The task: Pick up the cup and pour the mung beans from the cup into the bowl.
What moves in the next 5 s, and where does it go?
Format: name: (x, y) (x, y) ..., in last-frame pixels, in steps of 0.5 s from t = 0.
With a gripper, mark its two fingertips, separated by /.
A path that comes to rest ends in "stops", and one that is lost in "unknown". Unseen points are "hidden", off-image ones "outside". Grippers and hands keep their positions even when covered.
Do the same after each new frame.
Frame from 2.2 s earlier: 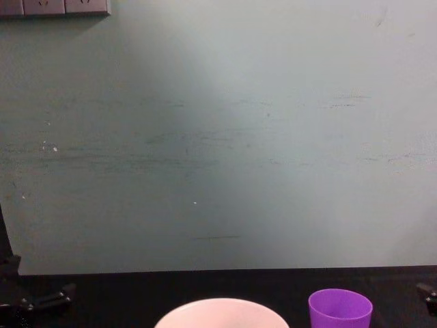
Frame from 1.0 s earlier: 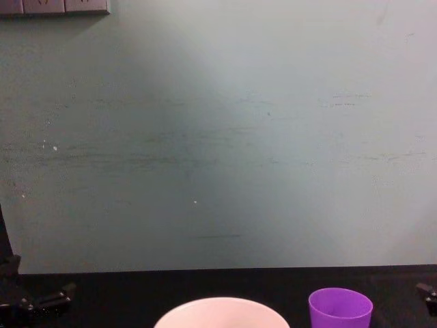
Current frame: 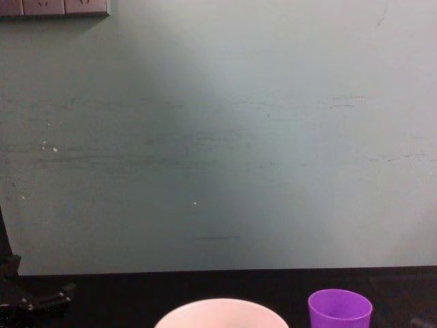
purple plastic cup: (339, 325) (339, 325) (339, 325) (339, 325) (339, 325) (339, 325) (350, 294) (377, 216) (393, 176) stops
right gripper: (386, 327)/(412, 325) (372, 327)/(405, 314) (334, 327)/(370, 303) (315, 324)/(352, 296) (310, 321)/(348, 295) (310, 320)/(347, 297) (320, 284)/(360, 264) (345, 198)/(388, 182) (360, 155)/(404, 141) stops

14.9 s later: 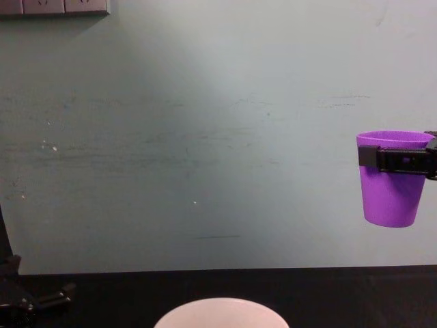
purple plastic cup: (393, 176) (393, 176) (392, 176) (381, 178) (337, 191) (304, 218) (290, 236) (280, 248) (270, 251) stops
mung beans: hidden hidden hidden hidden hidden hidden (302, 244) hidden (274, 263) (261, 274) (253, 288)
right gripper: (360, 155)/(404, 141) (360, 155)/(404, 141) (359, 155)/(403, 141) (348, 159)/(391, 144) (304, 182)/(342, 157) (271, 227)/(295, 182) (263, 261)/(271, 204) (256, 278)/(253, 222) (252, 282)/(239, 226) (255, 286)/(232, 233) (260, 286)/(230, 238)

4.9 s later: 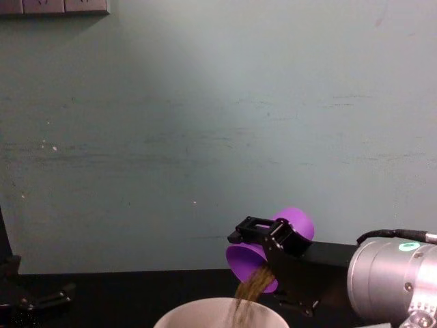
purple plastic cup: (269, 251) (271, 242) (298, 228) (360, 258) (356, 301) (356, 321) (357, 324) stops
right gripper: (259, 288)/(229, 238) (264, 280)/(230, 236) (280, 258)/(268, 197) (326, 264)/(352, 218) (328, 296)/(365, 271) (327, 317)/(365, 292) (327, 306)/(362, 276) (332, 259)/(369, 232) outside outside outside

